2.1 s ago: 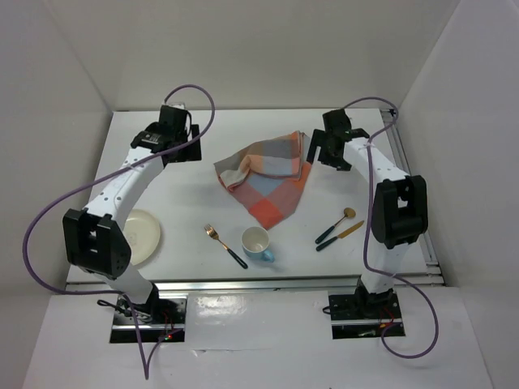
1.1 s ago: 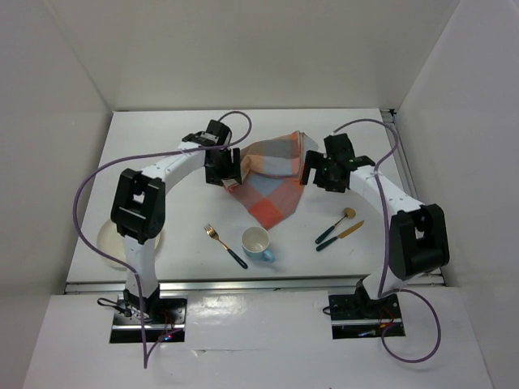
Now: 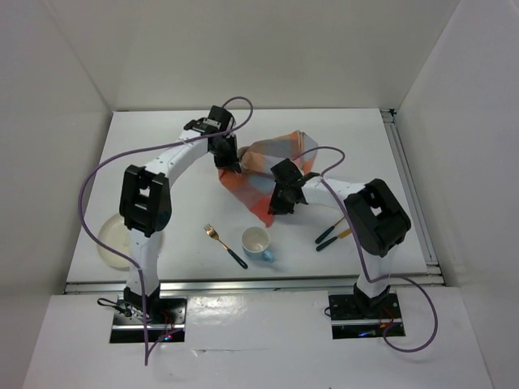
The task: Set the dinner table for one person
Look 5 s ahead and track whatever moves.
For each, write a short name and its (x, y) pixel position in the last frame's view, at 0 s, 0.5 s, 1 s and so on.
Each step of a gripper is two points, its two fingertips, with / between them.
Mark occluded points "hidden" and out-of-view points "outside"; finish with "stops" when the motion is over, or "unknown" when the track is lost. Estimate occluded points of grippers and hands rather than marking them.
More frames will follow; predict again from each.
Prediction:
checked cloth placemat: (267, 173) (258, 134) (257, 148) (261, 110) (254, 135) (251, 173) stops
robot's left gripper: (239, 171)/(239, 171) (205, 120)/(205, 120) (200, 142)/(200, 142) (200, 75)/(200, 75) (189, 157)/(195, 138) (188, 161)/(188, 161) (208, 182)/(208, 182) (206, 189)/(206, 189) (204, 161)/(204, 161) (205, 194)/(205, 194) (204, 200)/(204, 200)
robot's right gripper: (272, 212)/(272, 212) (308, 145)/(308, 145) (312, 145)/(312, 145) (326, 70)/(326, 70) (306, 140)/(312, 142) (304, 177)/(324, 183) (293, 178)/(293, 178) (291, 182)/(291, 182) (299, 154)/(316, 160) (334, 203)/(350, 212) (310, 199)/(328, 205)

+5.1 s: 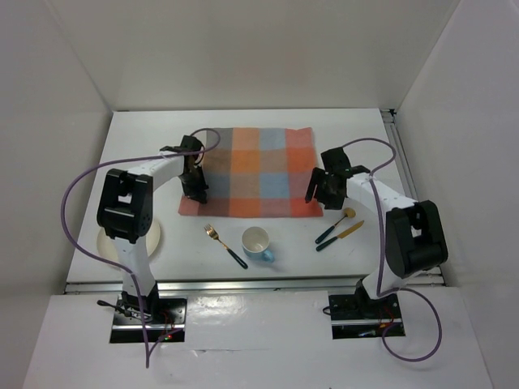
light blue mug: (257, 244) (257, 244) (257, 244) (257, 243) (258, 186) (277, 155) (293, 136) stops
robot's left gripper: (204, 202)/(204, 202) (204, 204)/(204, 204) (198, 165)/(204, 163) (190, 168)/(196, 167) (179, 169)/(185, 167) (179, 179)/(185, 177) (178, 188)/(185, 186) (166, 190)/(180, 185) (135, 129)/(150, 122) (146, 134)/(163, 127) (150, 142)/(167, 135)
robot's right gripper: (308, 201)/(326, 207) (303, 194)/(324, 200) (257, 234)/(279, 225) (261, 239)/(266, 236) (268, 183)/(269, 182) (299, 130)/(300, 130) (295, 132)/(309, 134) (289, 119)/(312, 123) (205, 151)/(228, 147) (156, 223)/(172, 214) (152, 236)/(161, 230)

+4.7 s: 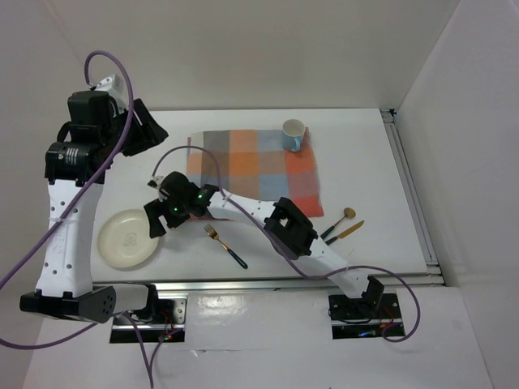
cream plate: (129, 238) (135, 243) (173, 201) (218, 168) (235, 172) (244, 174) stops
gold fork with dark handle: (226, 246) (226, 246) (226, 246) (226, 246) (226, 246) (226, 246) (222, 234) (215, 216) (209, 198) (203, 176) (203, 173)
robot's left gripper: (149, 139)/(166, 132) (150, 143)/(167, 137) (150, 135)/(169, 128) (154, 171)/(177, 161) (193, 225)/(213, 217) (216, 249)/(236, 239) (221, 258)/(235, 249) (232, 253)/(232, 253) (209, 201)/(209, 201) (196, 171)/(196, 171) (196, 180)/(211, 182)
robot's right gripper: (152, 236)/(168, 226) (160, 233)/(160, 233) (185, 190)/(185, 190) (256, 167)/(256, 167) (269, 178)/(269, 178) (262, 179)/(283, 186) (279, 177)/(302, 186) (286, 180)/(310, 189) (291, 183)/(316, 191) (309, 194)/(331, 203) (328, 229)/(341, 241)

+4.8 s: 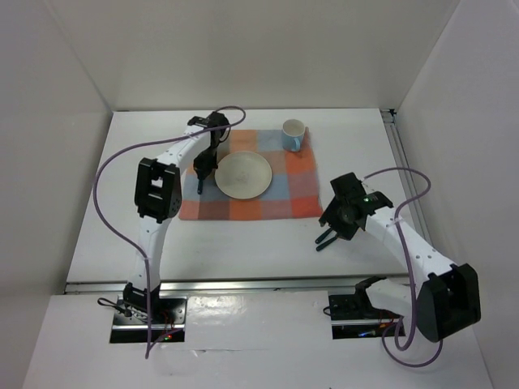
gold spoon with dark handle: (336, 225) (336, 225) (335, 223) (333, 221) (317, 203) (296, 189) (286, 185) stops
gold knife with dark handle: (340, 236) (340, 236) (335, 231) (331, 226) (332, 227) (332, 227) (332, 227) (332, 227) (331, 226) (322, 192) (308, 178)
robot's left gripper: (201, 177)/(201, 177) (194, 171)/(212, 173) (188, 159)/(208, 159) (186, 164)/(206, 165) (184, 165)/(205, 165) (179, 165)/(200, 166) (177, 171)/(198, 172) (180, 172)/(200, 173) (182, 172)/(203, 173) (183, 172)/(204, 173) (194, 173)/(219, 172)
robot's right gripper: (323, 224)/(337, 234) (330, 228)/(342, 239) (327, 225)/(336, 232) (328, 223)/(331, 225) (318, 206)/(321, 207) (293, 192)/(296, 193) (281, 188)/(290, 187) (306, 189)/(322, 193) (320, 229)/(332, 236) (324, 203)/(325, 203) (303, 184)/(305, 184)

